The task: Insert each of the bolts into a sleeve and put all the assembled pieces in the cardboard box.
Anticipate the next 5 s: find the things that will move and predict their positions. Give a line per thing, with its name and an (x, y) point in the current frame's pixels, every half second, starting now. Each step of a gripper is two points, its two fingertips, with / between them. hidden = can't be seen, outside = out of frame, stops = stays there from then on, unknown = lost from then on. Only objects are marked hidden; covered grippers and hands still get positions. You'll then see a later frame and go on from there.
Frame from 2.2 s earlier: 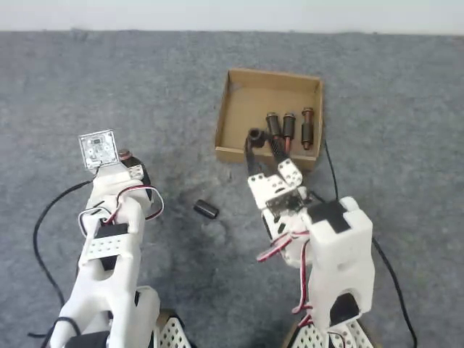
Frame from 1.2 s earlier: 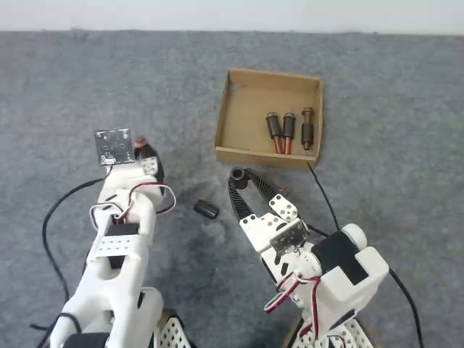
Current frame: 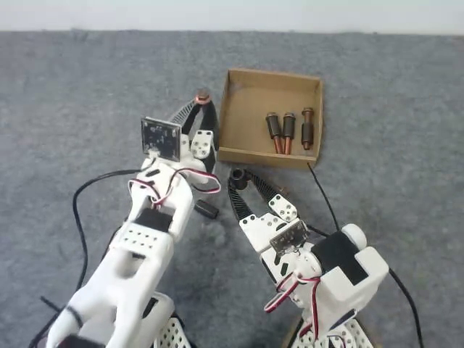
black sleeve: (239, 178) (239, 178) (239, 178) (239, 178) (239, 178) (238, 178) (239, 178) (244, 178) (246, 177) (252, 170) (274, 147)
copper bolt: (203, 102) (218, 125) (226, 144) (233, 158) (233, 160) (234, 168) (236, 172) (244, 174) (245, 173) (251, 167) (273, 144)
left gripper: (198, 102)/(208, 102) (212, 124)/(223, 126) (220, 142)/(231, 146) (227, 157)/(237, 161) (227, 158)/(237, 162) (227, 165)/(237, 169) (228, 170)/(242, 176) (230, 171)/(255, 185) (219, 167)/(242, 178) (166, 161)/(178, 160) (132, 181)/(142, 179)
right gripper: (231, 180)/(246, 170) (231, 180)/(246, 170) (231, 180)/(246, 170) (231, 180)/(246, 170) (231, 180)/(246, 170) (231, 180)/(246, 170) (232, 179)/(248, 169) (236, 177)/(252, 168) (237, 176)/(254, 167) (243, 170)/(261, 162) (262, 144)/(287, 140)

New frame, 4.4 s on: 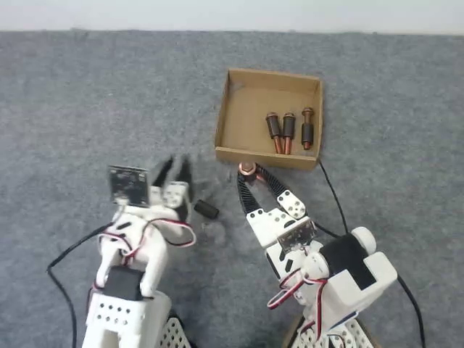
black sleeve: (248, 175) (269, 152) (290, 123) (297, 96) (294, 101) (295, 103) hidden hidden hidden hidden hidden
copper bolt: (247, 172) (269, 149) (289, 121) (297, 94) (294, 100) (295, 104) hidden (297, 133) (297, 133) hidden hidden
left gripper: (173, 157)/(186, 156) (139, 177)/(149, 175) (112, 194)/(120, 190) (112, 194)/(120, 190) (112, 194)/(120, 190) (112, 194)/(120, 190) (112, 194)/(120, 190) (112, 194)/(120, 190) (112, 194)/(120, 191) (100, 203)/(108, 200) (96, 210)/(104, 207)
right gripper: (239, 175)/(256, 166) (259, 149)/(282, 145) (278, 120)/(304, 118) (289, 95)/(308, 91) (286, 101)/(304, 97) (287, 109)/(304, 106) (288, 123)/(304, 120) (287, 126)/(305, 123) (292, 121)/(310, 118) (279, 146)/(298, 141) (250, 181)/(267, 170)

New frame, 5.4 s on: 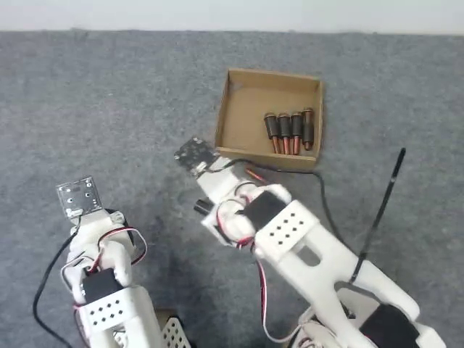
left gripper: (99, 213)/(107, 210) (99, 213)/(107, 210) (99, 213)/(107, 210) (99, 213)/(107, 210) (99, 213)/(107, 210) (99, 213)/(107, 210) (101, 212)/(109, 209) (110, 206)/(119, 204) (125, 193)/(136, 192) (140, 188)/(155, 193) (183, 185)/(195, 199)
right gripper: (220, 209)/(235, 194) (208, 214)/(223, 197) (202, 216)/(218, 198) (199, 217)/(215, 200) (202, 214)/(212, 203) (247, 188)/(260, 180) (311, 197)/(326, 195) (351, 217)/(367, 219) (354, 223)/(369, 224) stops

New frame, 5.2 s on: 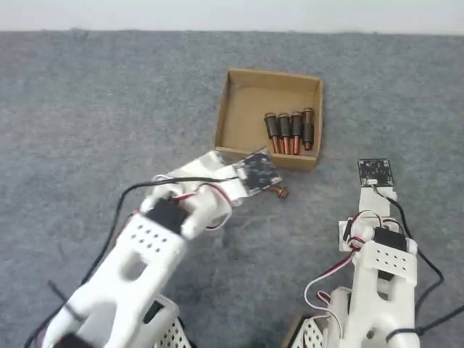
copper bolt: (268, 183) (268, 183) (267, 184) (265, 187) (258, 195) (251, 206) (252, 207) (252, 206) (250, 213) stops
left gripper: (208, 183)/(217, 200) (239, 177)/(253, 190) (245, 174)/(262, 185) (247, 176)/(264, 185) (243, 181)/(259, 189) (229, 191)/(245, 199) (224, 198)/(240, 208) (224, 198)/(239, 207) (224, 202)/(240, 211) (230, 206)/(243, 218) (237, 208)/(245, 224)

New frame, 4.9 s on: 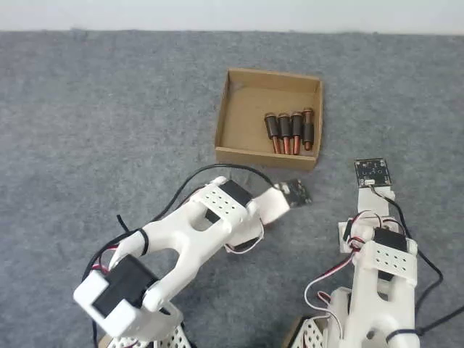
copper bolt: (251, 217) (251, 217) (251, 218) (252, 218) hidden hidden (247, 203) (218, 200) (189, 197) (144, 204) (130, 208)
left gripper: (236, 209)/(245, 225) (239, 206)/(244, 223) (242, 204)/(242, 222) (253, 206)/(252, 225) (260, 209)/(259, 225) (264, 205)/(265, 215) (251, 189)/(259, 194) (219, 186)/(228, 190) (188, 183)/(196, 185) (138, 190)/(147, 189) (124, 194)/(133, 192)
right gripper: (354, 226)/(369, 226) (357, 226)/(372, 226) (360, 226)/(376, 226) (361, 226)/(376, 226) (361, 226)/(376, 226) (361, 226)/(376, 226) (361, 226)/(376, 226) (359, 224)/(374, 224) (357, 223)/(372, 223) (333, 201)/(349, 197) (325, 165)/(341, 161)

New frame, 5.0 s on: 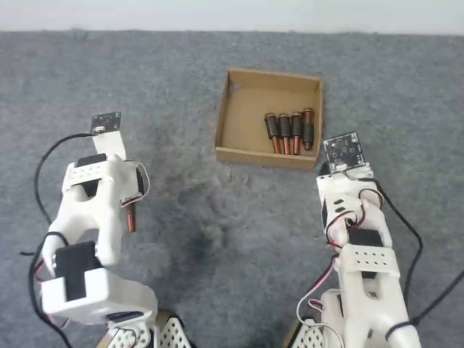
black sleeve: hidden hidden (304, 95) (259, 119) (218, 162) (222, 183) (224, 196) stops
copper bolt: (130, 208) (127, 207) (124, 205) (125, 204) (125, 204) (125, 203) (130, 193) (145, 165) (154, 139) (161, 133) (183, 140)
left gripper: (124, 194)/(133, 192) (121, 192)/(129, 191) (117, 191)/(126, 190) (120, 191)/(128, 189) (120, 191)/(128, 189) (120, 189)/(128, 188) (124, 179)/(133, 178) (139, 154)/(149, 154) (148, 134)/(159, 134) (155, 133)/(167, 133) (178, 139)/(190, 141)
right gripper: (325, 165)/(341, 161) (310, 129)/(327, 126) (294, 93)/(313, 91) (250, 119)/(267, 113) (210, 164)/(225, 155) (213, 186)/(229, 176) (215, 199)/(231, 188) stops

